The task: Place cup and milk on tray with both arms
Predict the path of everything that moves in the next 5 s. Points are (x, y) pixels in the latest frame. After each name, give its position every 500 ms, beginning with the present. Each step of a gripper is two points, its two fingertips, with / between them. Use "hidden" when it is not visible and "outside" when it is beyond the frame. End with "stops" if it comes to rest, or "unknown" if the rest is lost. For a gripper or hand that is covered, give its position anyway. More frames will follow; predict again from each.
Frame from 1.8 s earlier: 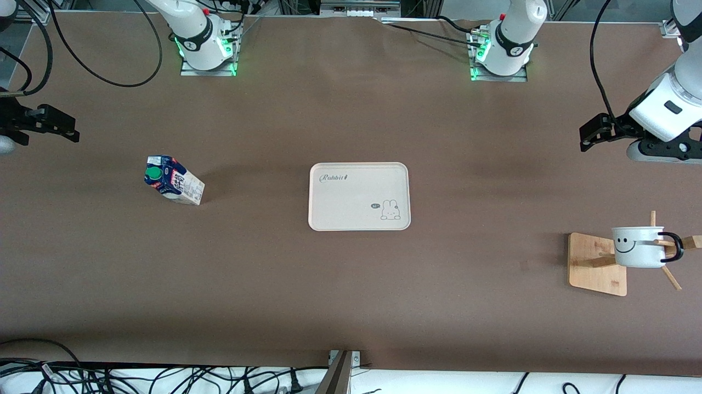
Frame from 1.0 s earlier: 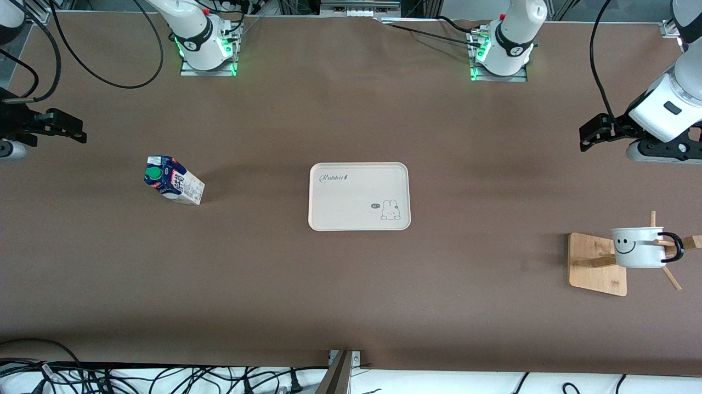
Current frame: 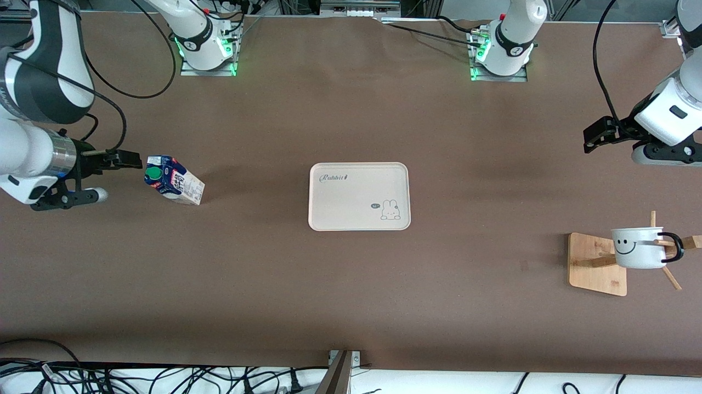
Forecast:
robot's left gripper: (586, 149)/(631, 151) (586, 149)/(631, 151) (583, 149)/(627, 150) (582, 149)/(627, 150) (578, 149)/(622, 151) (575, 150)/(615, 151) (572, 155)/(613, 157) (569, 168)/(610, 169) (578, 193)/(617, 187) (589, 211)/(622, 203) (611, 220)/(636, 207)
robot's right gripper: (102, 171)/(139, 165) (118, 185)/(152, 180) (130, 186)/(162, 182) (137, 178)/(168, 174) (136, 173)/(168, 168) (139, 170)/(170, 166) (143, 170)/(173, 167) (144, 170)/(173, 168) (155, 169)/(168, 168) (156, 170)/(166, 169) (164, 169)/(175, 167)

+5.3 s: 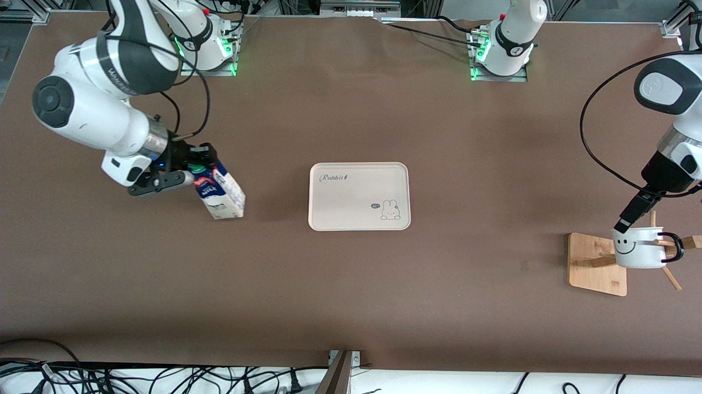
blue and white milk carton: (218, 189) (265, 187) (307, 174) (315, 176) (325, 181) (335, 188) (334, 191) (331, 192) stops
white smiley cup: (641, 247) (641, 247) (641, 247) (641, 245) (638, 244) (629, 241) (605, 233) (559, 218) (543, 191) (527, 164) hidden
robot's left gripper: (619, 231)/(636, 216) (631, 246)/(641, 228) (626, 248)/(631, 229) (623, 251)/(628, 239) (624, 251)/(625, 250) (615, 252)/(616, 250) (586, 237)/(587, 237) (537, 205)/(540, 205) (520, 167)/(522, 167) (514, 150)/(517, 150) (453, 160)/(455, 160)
robot's right gripper: (201, 170)/(212, 167) (251, 165)/(263, 162) (297, 149)/(309, 147) (309, 153)/(320, 150) (311, 159)/(322, 156) (331, 168)/(341, 166) (327, 173)/(337, 170) (321, 176)/(338, 172) (305, 179)/(337, 173) (262, 153)/(299, 147) (148, 132)/(192, 135)

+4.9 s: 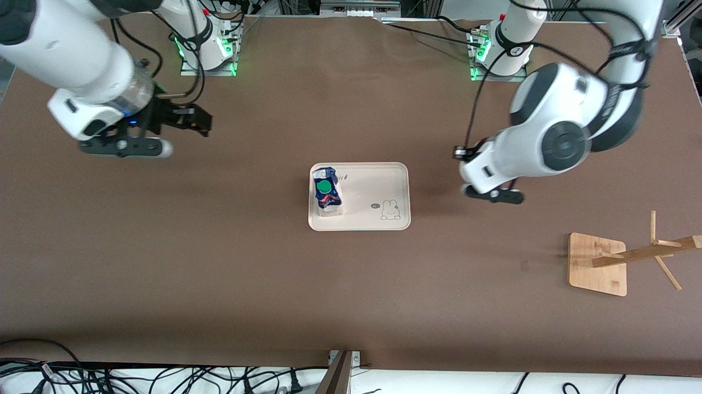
robot's left gripper: (465, 157)/(468, 158) (407, 173)/(409, 173) (379, 175)/(381, 175) (372, 181)/(374, 181) (367, 183)/(369, 182) (369, 189)/(377, 188) (365, 195)/(392, 190) (400, 187)/(433, 179) (450, 162)/(490, 160) (534, 167)/(579, 173) (579, 151)/(628, 157)
robot's right gripper: (161, 131)/(205, 133) (86, 143)/(127, 153) (40, 143)/(78, 157) (40, 151)/(83, 161) (31, 159)/(75, 168) (31, 151)/(75, 160) stops

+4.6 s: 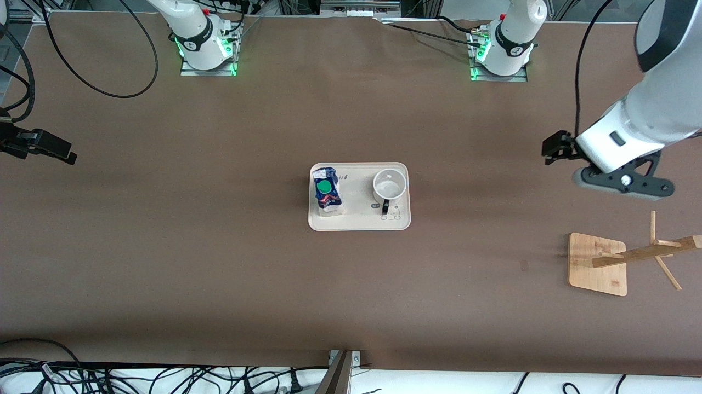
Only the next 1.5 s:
robot's left gripper: (548, 160)/(594, 168) (582, 147)/(631, 152) (581, 143)/(628, 147) (578, 141)/(624, 145)
robot's right gripper: (28, 155)/(72, 160) (20, 152)/(63, 159) (10, 150)/(53, 157) (13, 151)/(57, 157)

